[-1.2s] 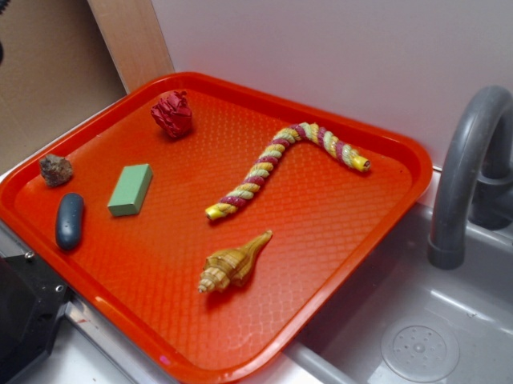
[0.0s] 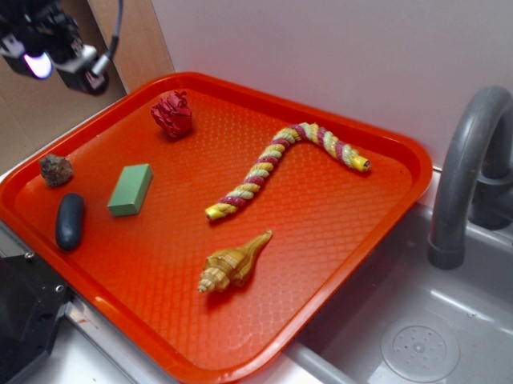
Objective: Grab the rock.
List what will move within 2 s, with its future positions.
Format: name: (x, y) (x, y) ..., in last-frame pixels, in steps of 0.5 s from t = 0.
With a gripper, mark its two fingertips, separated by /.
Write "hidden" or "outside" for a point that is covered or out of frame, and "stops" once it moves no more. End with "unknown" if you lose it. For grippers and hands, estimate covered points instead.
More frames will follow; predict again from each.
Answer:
robot's right gripper: (38, 74)/(84, 85) (41, 117)/(84, 130) (38, 153)/(76, 166) (50, 167)/(77, 177) (65, 152)/(92, 164)

